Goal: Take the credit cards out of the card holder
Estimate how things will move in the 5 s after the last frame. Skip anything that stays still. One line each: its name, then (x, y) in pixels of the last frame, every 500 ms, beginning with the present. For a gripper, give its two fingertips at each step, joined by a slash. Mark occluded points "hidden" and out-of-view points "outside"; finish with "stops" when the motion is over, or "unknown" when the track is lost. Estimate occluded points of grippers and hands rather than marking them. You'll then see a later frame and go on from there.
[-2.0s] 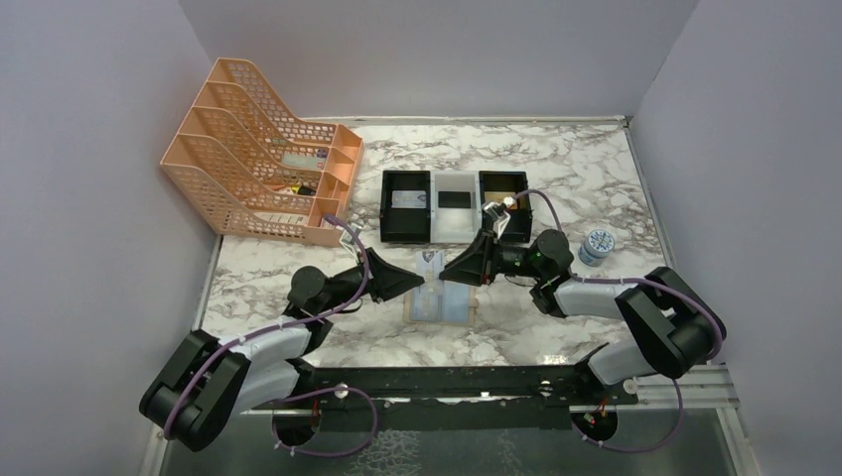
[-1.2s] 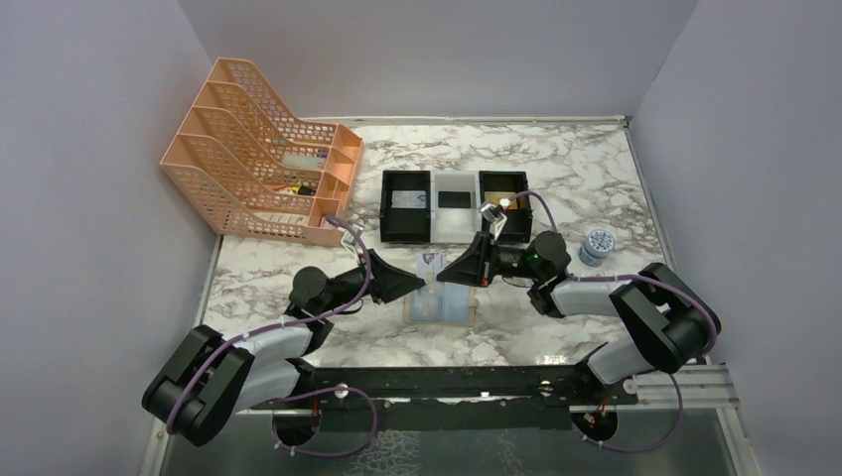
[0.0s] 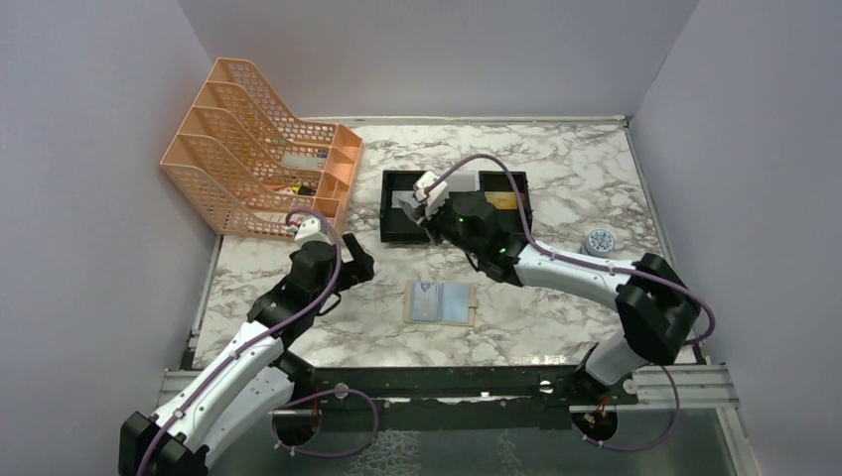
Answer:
robot's left gripper: (336, 268)/(371, 258) (329, 260)/(365, 249) (321, 263)/(356, 252) (315, 267)/(350, 254) (313, 266)/(347, 253) (313, 266)/(347, 253) (320, 266)/(355, 255) (353, 273)/(386, 268) (381, 277)/(409, 275) (388, 283)/(414, 280) (389, 283)/(415, 281)
robot's right gripper: (413, 215)/(415, 213) (401, 194)/(403, 192) (407, 195)/(408, 194) (410, 193)/(411, 191) (411, 201)/(415, 191) (407, 204)/(416, 182) (402, 205)/(419, 181) (437, 265)/(468, 255) (437, 292)/(457, 288) (453, 238)/(480, 236) (483, 230)/(511, 230)

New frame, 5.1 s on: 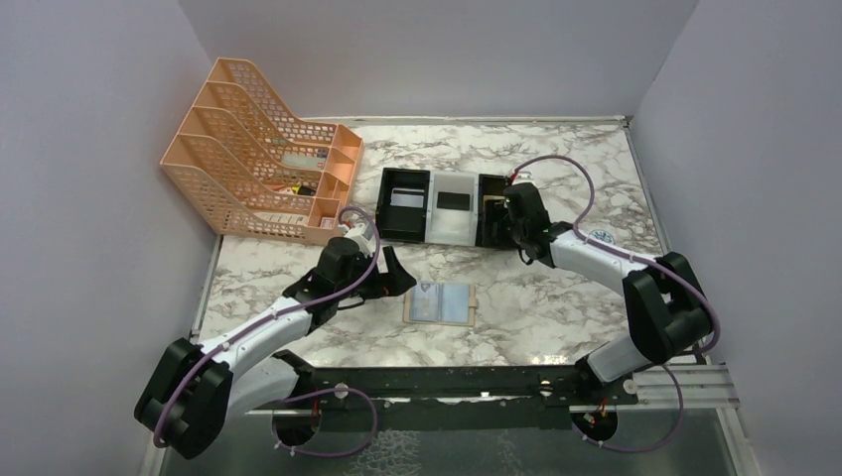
robot's left gripper: (389, 282)/(415, 280) (390, 282)/(417, 281) (398, 286)/(422, 287) (415, 292)/(430, 293) (417, 295)/(427, 295) (420, 297)/(425, 297) (412, 294)/(420, 295) (416, 294)/(418, 295) (413, 298)/(417, 298) (421, 299)/(430, 301) (425, 297)/(430, 297)
robot's right gripper: (485, 231)/(514, 230) (502, 220)/(530, 219) (470, 255)/(489, 253) (451, 289)/(459, 288) (435, 302)/(442, 303) (434, 301)/(439, 302) (435, 299)/(439, 300) (437, 300)/(439, 301) stops

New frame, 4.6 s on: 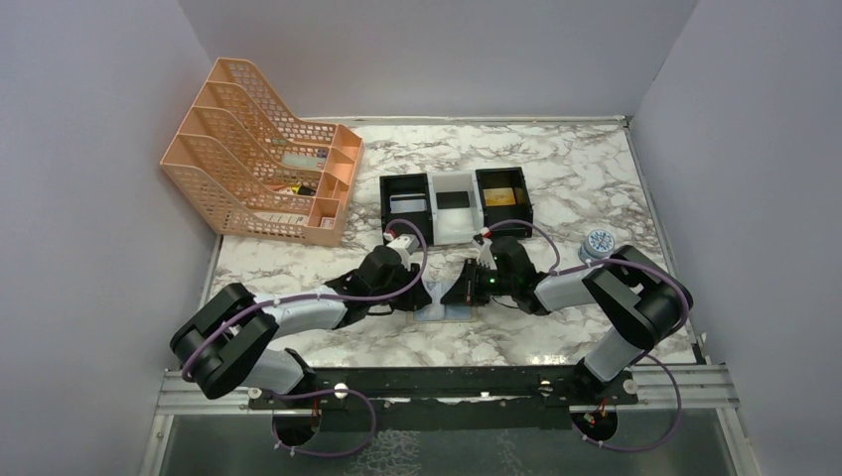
silver credit card: (432, 300) (434, 298) (435, 297) (435, 298) (435, 298) (436, 298) (439, 298) (442, 297) stops
robot's right gripper: (441, 301)/(443, 301) (443, 299)/(445, 299) (445, 297)/(448, 297) (444, 297)/(446, 297) (446, 296)/(449, 297) (444, 299)/(445, 299) (450, 297)/(451, 297) stops

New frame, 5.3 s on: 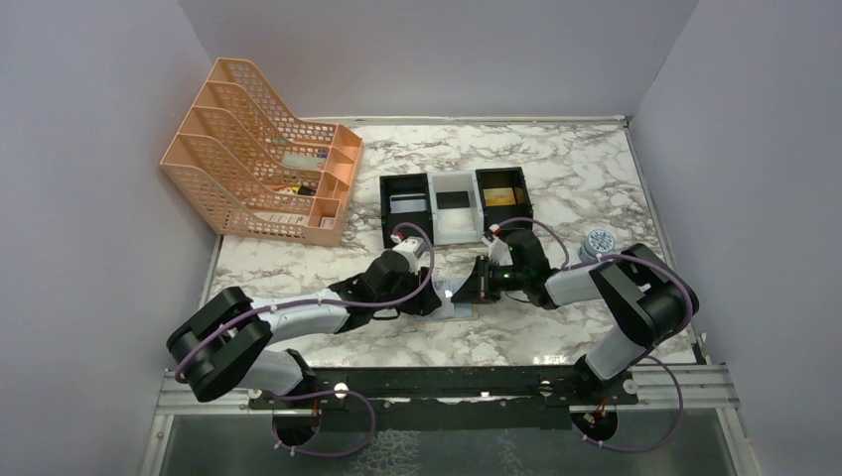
silver credit card: (445, 297) (443, 298) (445, 298) (445, 298) (446, 298) (450, 297) (450, 300) (450, 301) (450, 301) (452, 297) (461, 285)
robot's right gripper: (452, 299)/(453, 299) (455, 299)/(456, 299) (455, 296)/(457, 297) (451, 295)/(455, 296) (453, 296)/(454, 296) (459, 293)/(460, 293) (458, 298)/(459, 299) (456, 298)/(458, 298) (453, 301)/(455, 301) (457, 298)/(458, 298) (465, 284)/(466, 284)

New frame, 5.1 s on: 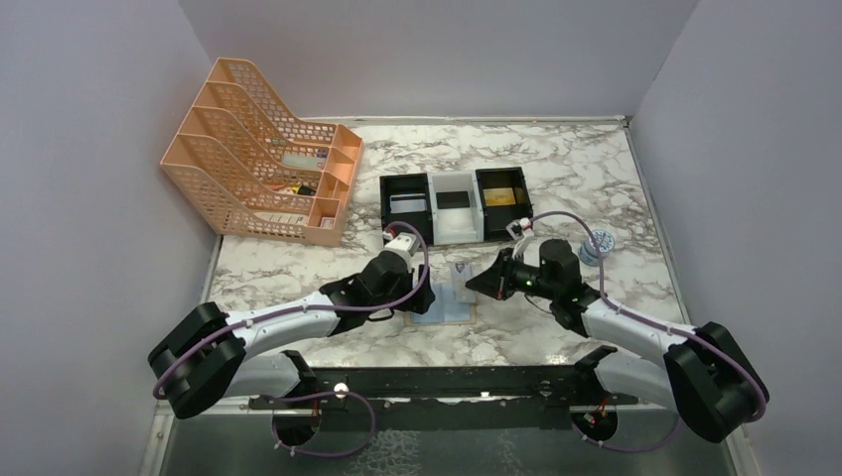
silver credit card: (463, 281) (460, 273) (447, 264) (426, 234) hidden hidden hidden hidden hidden hidden hidden
robot's left gripper: (408, 289)/(433, 296) (377, 274)/(410, 276) (345, 246)/(382, 241) (320, 246)/(361, 243) (296, 247)/(339, 240) stops
robot's right gripper: (467, 283)/(468, 282) (466, 278)/(467, 277) (455, 269)/(456, 267) (427, 226)/(428, 224) (408, 196)/(409, 194) (405, 202)/(406, 200) (404, 197)/(404, 195) (404, 196)/(404, 194) (404, 208)/(406, 196) (403, 210)/(406, 196) (400, 208)/(409, 188)

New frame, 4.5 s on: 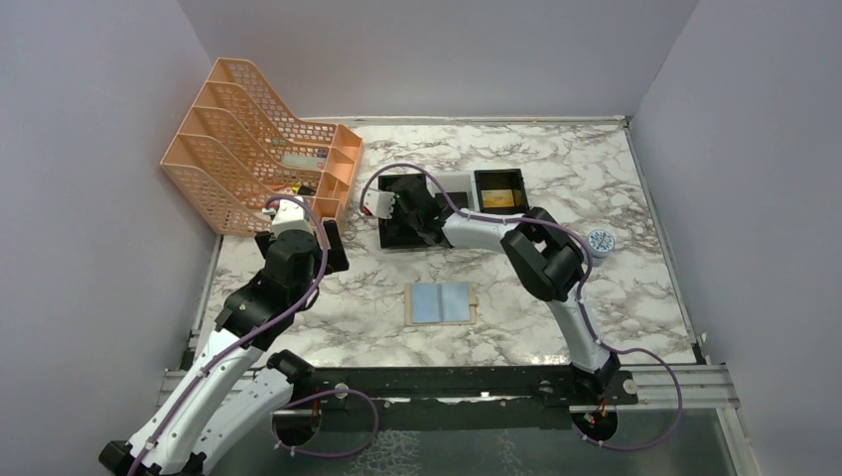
robot's left gripper: (296, 249)/(338, 242) (296, 249)/(339, 243) (298, 249)/(341, 244) (301, 250)/(343, 245) (302, 251)/(345, 247) (302, 251)/(345, 246) (302, 251)/(345, 246) (302, 251)/(345, 246) (353, 271)/(387, 269) (394, 301)/(420, 302) (407, 309)/(430, 311)
robot's right gripper: (403, 210)/(406, 196) (400, 208)/(408, 188) (419, 248)/(448, 231) (427, 290)/(449, 282) (416, 297)/(436, 289) (414, 301)/(433, 293) (414, 297)/(431, 290) (421, 295)/(426, 293) (418, 304)/(422, 303) (421, 300)/(425, 300) (428, 299)/(431, 299)

